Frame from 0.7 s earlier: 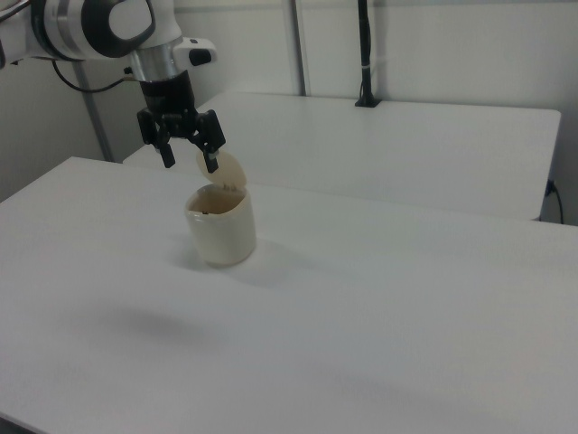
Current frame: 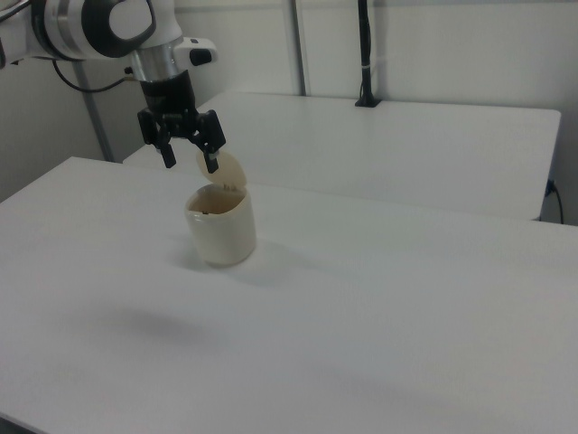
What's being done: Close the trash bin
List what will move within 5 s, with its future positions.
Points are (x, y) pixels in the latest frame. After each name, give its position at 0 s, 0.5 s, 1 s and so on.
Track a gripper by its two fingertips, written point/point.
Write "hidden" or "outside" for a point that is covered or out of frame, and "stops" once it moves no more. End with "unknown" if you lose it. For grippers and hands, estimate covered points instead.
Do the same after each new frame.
cream trash bin lid: (221, 169) (221, 169) (221, 169) (221, 169) (221, 169) (220, 179) (218, 190) (217, 198) stops
gripper: (214, 170)/(175, 166) (200, 175)/(192, 174) (207, 168)/(203, 168) (228, 138)/(227, 138) (227, 130)/(227, 130) (219, 150)/(219, 150) (214, 193)/(213, 193) (212, 208)/(212, 208) (213, 209)/(212, 209) (207, 186)/(206, 186) (200, 163)/(191, 163)

